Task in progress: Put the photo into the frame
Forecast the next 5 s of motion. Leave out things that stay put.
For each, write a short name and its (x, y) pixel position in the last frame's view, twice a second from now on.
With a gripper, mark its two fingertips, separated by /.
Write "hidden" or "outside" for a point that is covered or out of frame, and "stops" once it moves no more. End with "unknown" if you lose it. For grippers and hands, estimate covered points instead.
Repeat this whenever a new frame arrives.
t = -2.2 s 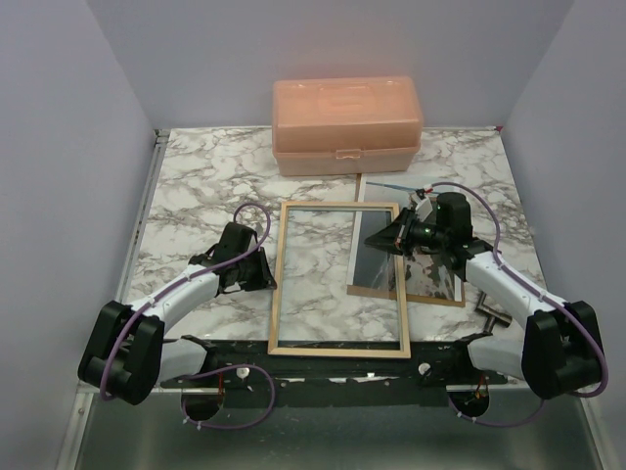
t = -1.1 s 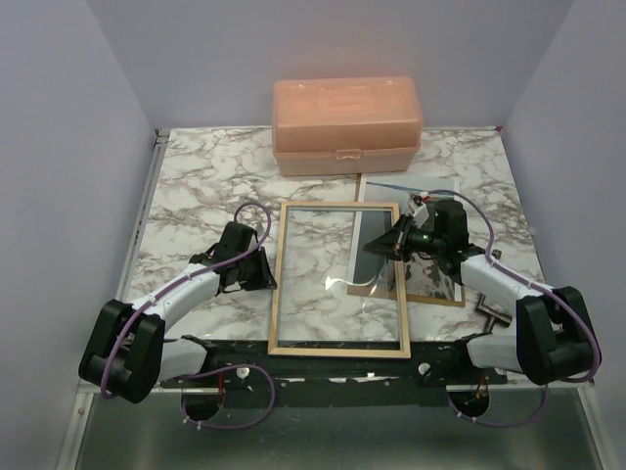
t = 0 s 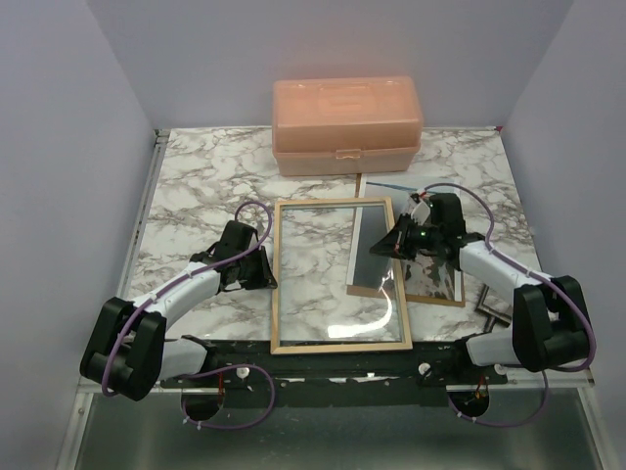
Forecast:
wooden picture frame: (339, 275) (339, 275) (339, 275) (340, 275) (340, 275) (340, 275) (341, 275) (341, 275) (337, 274) (317, 272) (292, 270)
clear glazing sheet: (338, 273) (338, 273) (338, 273) (339, 274) (340, 275) (340, 275) (341, 275) (341, 275) (337, 274) (317, 272) (292, 270)
robot's left gripper: (272, 284)/(275, 284) (273, 284)/(276, 284) (273, 284)/(276, 284) (273, 284)/(276, 284) (273, 284)/(276, 283) (274, 284)/(277, 283) (275, 283)/(277, 283) (272, 284)/(279, 283) (268, 285)/(289, 282) (256, 281)/(278, 277) (229, 282)/(253, 278)
robot's right gripper: (371, 250)/(371, 251) (368, 243)/(369, 243) (368, 248)/(368, 248) (370, 255)/(372, 256) (365, 258)/(380, 266) (366, 256)/(389, 267) (371, 252)/(398, 262) (384, 253)/(414, 263) (372, 266)/(400, 277) (354, 266)/(381, 276) (327, 262)/(354, 270)

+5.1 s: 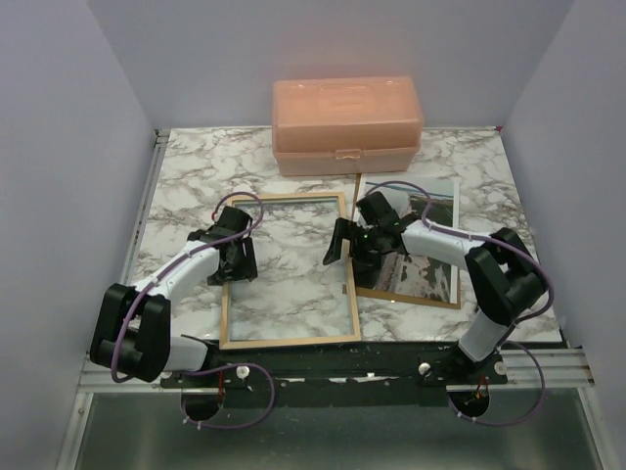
wooden picture frame: (289, 269) (278, 269) (277, 269) (277, 269) (277, 269) (277, 269) (277, 269) (272, 266) stops
clear glazing sheet: (289, 269) (278, 269) (277, 269) (277, 269) (277, 269) (277, 269) (277, 269) (272, 266) stops
robot's left gripper: (226, 283)/(251, 278) (212, 282)/(241, 276) (210, 263)/(244, 253) (238, 249)/(272, 242) (306, 262)/(338, 261) (355, 271)/(388, 275) (355, 277)/(388, 281) (356, 280)/(387, 283) (360, 281)/(387, 284) stops
robot's right gripper: (324, 262)/(351, 270) (312, 263)/(339, 270) (316, 267)/(346, 272) (349, 250)/(378, 260) (397, 245)/(421, 263) (437, 254)/(455, 281) (436, 260)/(454, 286) (430, 256)/(447, 281) (432, 249)/(450, 273) (428, 257)/(445, 281) (431, 257)/(447, 282)

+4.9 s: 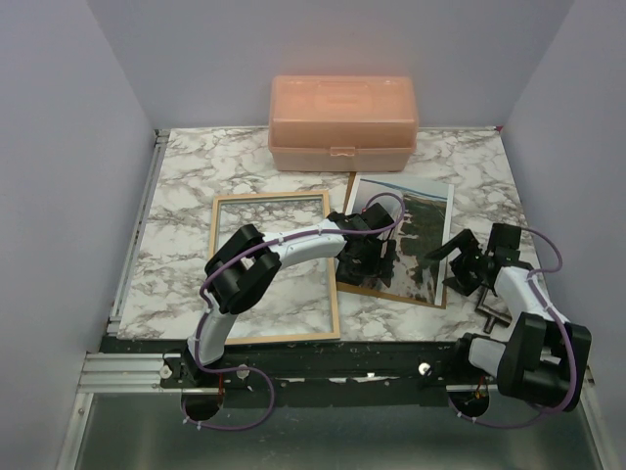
landscape photo with white back: (397, 239) (397, 239) (397, 239) (397, 239) (396, 239) (395, 239) (396, 239) (397, 239) (399, 240) (381, 234) (363, 227)
robot's left gripper: (361, 282)/(388, 284) (361, 282)/(387, 285) (361, 282)/(387, 285) (362, 283)/(390, 288) (340, 260)/(372, 261) (334, 238)/(365, 240) (336, 245)/(366, 247) (343, 254)/(373, 256) (349, 257)/(378, 258) (352, 265)/(356, 265) (352, 251)/(353, 251)

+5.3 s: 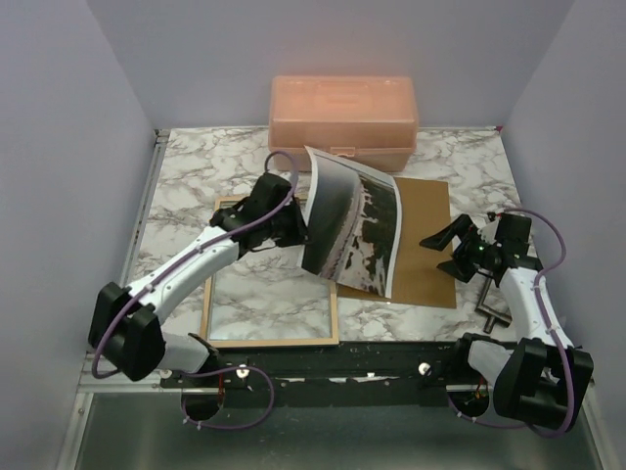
landscape photo with white back: (352, 223) (307, 228) (263, 233) (288, 249) (316, 261) (315, 262) (315, 262) (314, 259) (313, 255) (306, 247) (300, 244)
robot's left gripper: (312, 240)/(313, 240) (229, 236)/(230, 236) (243, 247)/(243, 247) (339, 273)/(340, 274) (338, 287)/(368, 302) (320, 285)/(347, 285) (280, 263)/(300, 256) (254, 240)/(276, 241) (250, 244)/(273, 245) (250, 248)/(274, 247) (246, 254)/(272, 250)
robot's right gripper: (423, 243)/(439, 265) (415, 244)/(429, 265) (399, 244)/(413, 264) (397, 249)/(410, 269) (395, 254)/(407, 275) (385, 267)/(396, 288) (365, 290)/(376, 308) (345, 299)/(355, 312) (349, 285)/(354, 293) (347, 282)/(347, 282) (339, 269)/(339, 269)

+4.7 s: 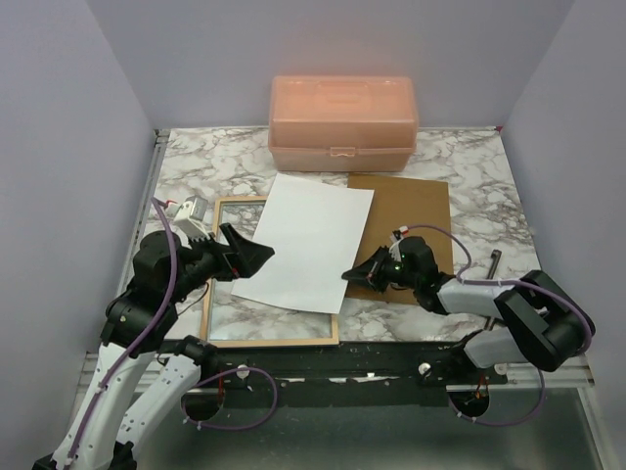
landscape photo with white back: (304, 244) (297, 244) (287, 259) (281, 259) (274, 262) (273, 264) (269, 263) (271, 265) (270, 268) stops
robot's left gripper: (247, 250)/(272, 248) (247, 256)/(273, 252) (248, 259)/(275, 254) (249, 262)/(276, 257) (251, 262)/(278, 257) (251, 264)/(278, 259) (250, 265)/(278, 260) (250, 265)/(277, 260) (249, 266)/(277, 261) stops
robot's right gripper: (344, 275)/(344, 276) (337, 270)/(337, 270) (335, 284)/(335, 284) (330, 278)/(330, 278) (323, 285)/(323, 285) (323, 290)/(323, 290) (319, 284)/(319, 284) (323, 287)/(323, 287) (325, 292)/(325, 292) (322, 294)/(323, 294) (321, 288)/(334, 290)

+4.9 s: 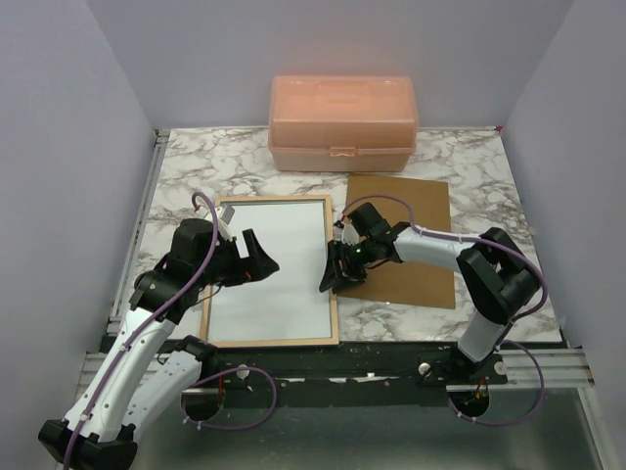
robot's left gripper: (249, 270)/(277, 265) (253, 274)/(280, 269) (261, 276)/(286, 270) (269, 278)/(292, 271) (298, 279)/(323, 273) (337, 275)/(363, 272) (352, 282)/(379, 279) (357, 278)/(385, 274) (352, 270)/(382, 266) (356, 269)/(385, 264) (348, 273)/(377, 269)
robot's right gripper: (321, 289)/(333, 291) (323, 283)/(344, 286) (314, 290)/(334, 292) (312, 291)/(333, 294) (339, 282)/(359, 288) (374, 252)/(393, 262) (421, 242)/(444, 260) (451, 247)/(475, 270) (453, 244)/(476, 267) (446, 239)/(467, 262) (438, 241)/(457, 264)

